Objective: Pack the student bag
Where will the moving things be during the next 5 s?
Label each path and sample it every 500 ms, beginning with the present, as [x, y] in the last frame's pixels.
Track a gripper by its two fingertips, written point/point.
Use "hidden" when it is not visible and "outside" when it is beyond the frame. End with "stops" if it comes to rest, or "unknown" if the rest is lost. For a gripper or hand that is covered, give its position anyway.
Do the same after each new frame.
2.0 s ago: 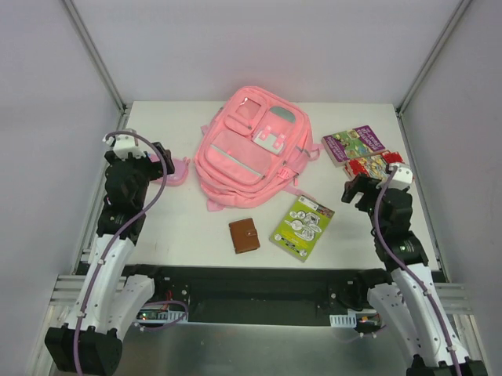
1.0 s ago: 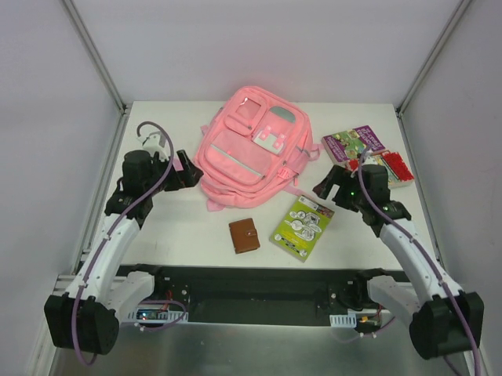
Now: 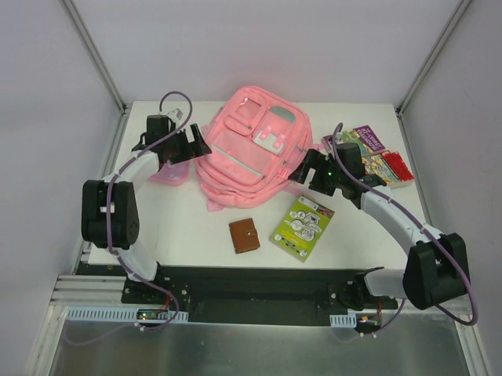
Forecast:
pink backpack: [253, 148] [253, 148] [253, 148] [253, 148] [253, 148] [253, 148] [256, 147] [258, 147] [261, 146] stops
robot's left gripper: [191, 156]/[211, 150] [197, 168]/[215, 161] [189, 158]/[209, 151] [212, 166]/[233, 167] [223, 178]/[243, 181] [240, 187]/[262, 191] [276, 186]/[297, 193] [286, 187]/[306, 194] [294, 178]/[315, 187] [291, 174]/[309, 179] [286, 175]/[298, 177]
robot's right gripper: [290, 178]/[309, 186] [294, 184]/[313, 187] [295, 172]/[313, 177] [292, 154]/[308, 165] [294, 154]/[301, 161] [297, 158]/[297, 158] [298, 155]/[298, 155] [300, 152]/[300, 152] [306, 145]/[306, 145] [301, 150]/[301, 150] [298, 154]/[298, 154]

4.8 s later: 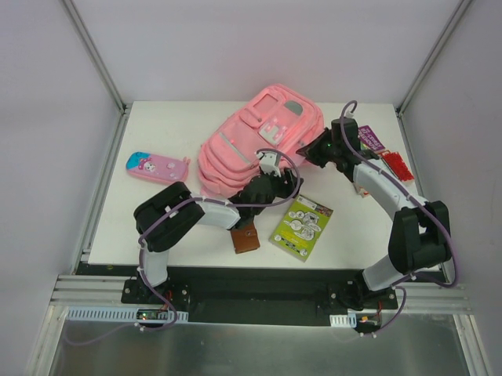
robot's left gripper: [287, 174]/[301, 177] [286, 173]/[289, 174] [284, 172]/[297, 175] [288, 170]/[288, 170] [280, 173]/[290, 175] [284, 172]/[298, 176] [287, 171]/[288, 171] [281, 177]/[281, 177] [272, 185]/[273, 185] [257, 193]/[258, 193] [268, 186]/[269, 186]
robot's right gripper: [298, 152]/[298, 153] [298, 154]/[298, 154] [298, 155]/[298, 155] [298, 155]/[298, 155] [298, 158]/[298, 158] [297, 157]/[297, 157] [297, 156]/[297, 156] [298, 158]/[298, 158] [303, 161]/[303, 161] [299, 157]/[299, 157] [307, 148]/[320, 163]

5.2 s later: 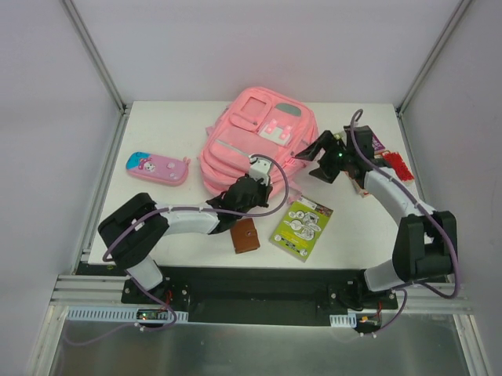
robot's left gripper: [271, 186]/[272, 186] [273, 187]/[274, 188] [270, 188]/[271, 188] [265, 188]/[266, 188] [255, 187]/[255, 188] [243, 195]/[244, 196] [258, 187]/[259, 188] [256, 192]/[256, 193] [256, 191]/[257, 192] [257, 193]/[257, 193] [260, 197]/[260, 198]
robot's right gripper: [297, 157]/[310, 172] [280, 166]/[291, 179] [276, 169]/[280, 173] [280, 172]/[280, 172] [293, 161]/[293, 161] [301, 144]/[310, 157] [287, 167]/[299, 180] [280, 168]/[292, 179] [289, 177]/[302, 188] [287, 178]/[293, 184] [280, 176]/[288, 185]

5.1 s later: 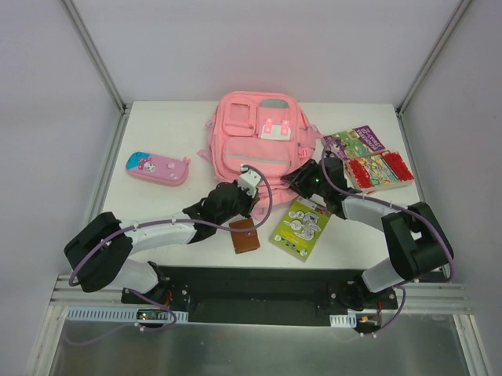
robot's left gripper: [260, 197]/[260, 198] [260, 195]/[261, 196] [249, 192]/[250, 193] [241, 191]/[242, 192] [254, 185]/[255, 185] [256, 188]/[257, 188] [257, 187]/[258, 188] [256, 188]/[257, 189] [244, 178]/[244, 178] [220, 163]/[221, 163] [212, 159]/[212, 159]
robot's right gripper: [281, 178]/[286, 183] [283, 173]/[283, 173] [303, 153]/[303, 153] [301, 147]/[307, 156] [284, 159]/[293, 171] [268, 171]/[277, 184] [263, 173]/[270, 184] [263, 178]/[263, 178] [274, 167]/[274, 167] [277, 164]/[277, 164] [279, 162]/[279, 162]

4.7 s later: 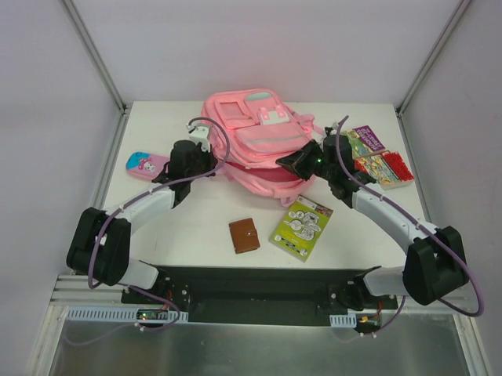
robot's left gripper: [214, 159]/[214, 159] [210, 157]/[210, 157] [193, 153]/[216, 155] [223, 172]/[244, 178] [236, 177]/[251, 170] [243, 163]/[255, 153] [248, 162]/[258, 151] [254, 157]/[255, 156] [247, 156]/[248, 155] [245, 155]/[246, 154] [241, 160]/[249, 153]
robot's right gripper: [279, 161]/[279, 161] [280, 161]/[280, 161] [279, 158]/[279, 158] [273, 154]/[273, 154] [271, 156]/[271, 156] [269, 160]/[269, 160] [265, 160]/[265, 160] [257, 161]/[270, 173] [267, 156]/[278, 173] [269, 160]/[272, 169] [271, 164]/[271, 164]

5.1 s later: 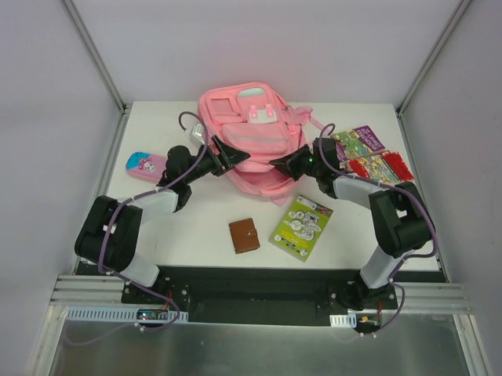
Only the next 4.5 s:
robot's left gripper: [241, 161]/[250, 155] [250, 164]/[260, 158] [253, 161]/[255, 159] [251, 157]/[252, 156] [253, 137]/[253, 136] [253, 137]/[253, 136] [252, 139]/[253, 139] stops
robot's right gripper: [271, 163]/[271, 163] [270, 154]/[270, 154] [268, 158]/[268, 158] [271, 157]/[285, 170] [307, 211]/[324, 226] [315, 222]/[331, 236] [310, 219]/[320, 228] [314, 219]/[314, 219] [321, 213]/[321, 213] [319, 214]/[319, 214]

